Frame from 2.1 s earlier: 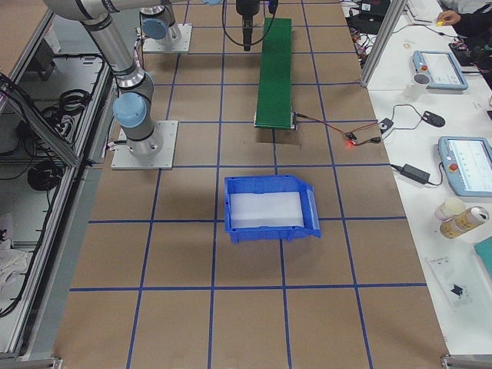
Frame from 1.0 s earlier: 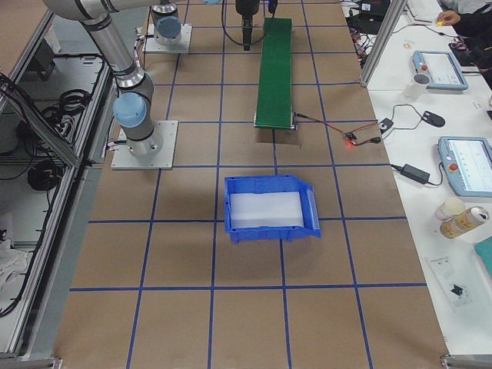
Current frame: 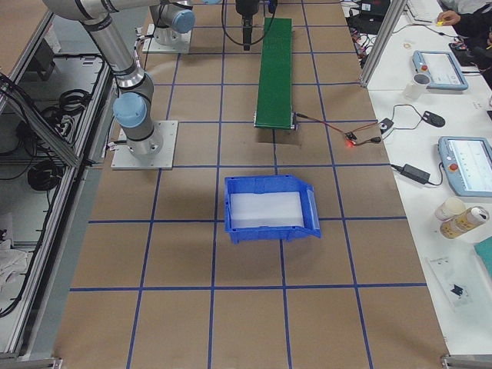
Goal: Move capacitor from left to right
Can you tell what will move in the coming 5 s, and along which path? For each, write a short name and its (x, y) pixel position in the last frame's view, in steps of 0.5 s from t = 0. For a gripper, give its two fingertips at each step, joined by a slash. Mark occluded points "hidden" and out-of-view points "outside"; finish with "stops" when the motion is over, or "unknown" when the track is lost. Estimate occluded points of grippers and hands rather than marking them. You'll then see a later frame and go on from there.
robot's left gripper: outside outside outside outside outside outside outside outside outside outside (279, 11)/(279, 13)

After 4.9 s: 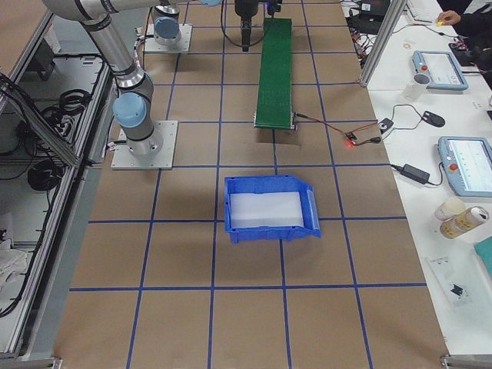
small dark capacitor: (277, 8) (278, 19) (278, 24) (278, 28) (278, 33) (278, 36) (278, 41) (278, 46) (278, 51) hidden hidden
robot's left gripper: (279, 9)/(279, 12) (280, 18)/(280, 21) (280, 23)/(280, 25) (284, 22)/(285, 27) (271, 6)/(272, 14) outside outside stops
robot's right gripper: (246, 36)/(246, 52) (246, 36)/(246, 52) (246, 36)/(246, 52) (246, 36)/(246, 52) (247, 37)/(246, 52) (249, 51)/(248, 65) (264, 81)/(264, 94) (273, 92)/(273, 110) (276, 97)/(278, 116) (276, 98)/(277, 116) (274, 93)/(275, 112)

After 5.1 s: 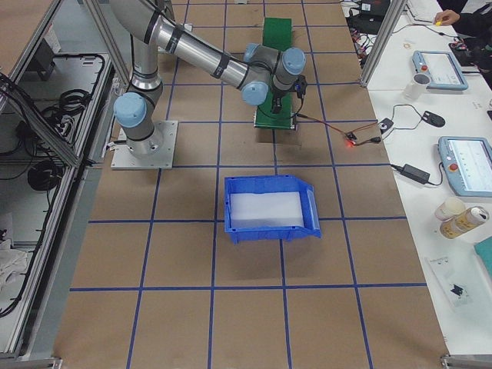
small dark capacitor: hidden hidden hidden hidden hidden hidden (278, 113) (277, 112) (283, 122) (289, 134) (292, 154)
robot's right gripper: (273, 93)/(274, 111) (274, 92)/(275, 111) (274, 93)/(275, 112) (274, 94)/(275, 113) (274, 94)/(275, 113) (274, 95)/(274, 113) (274, 95)/(274, 114) (274, 100)/(274, 114) (274, 107)/(275, 113) (284, 112)/(285, 118) (290, 152)/(293, 159)

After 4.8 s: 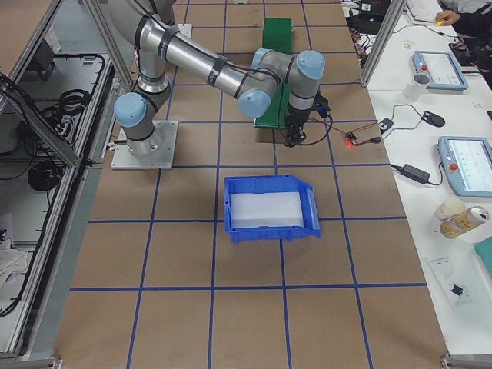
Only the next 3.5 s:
small dark capacitor: (294, 142) (288, 172) (283, 202) (281, 209) stops
robot's right gripper: (288, 134)/(290, 141) (289, 181)/(293, 188) (279, 206)/(283, 213) (274, 197)/(284, 212) (274, 139)/(289, 155) (265, 80)/(274, 95) (253, 55)/(259, 69) (251, 51)/(257, 65)

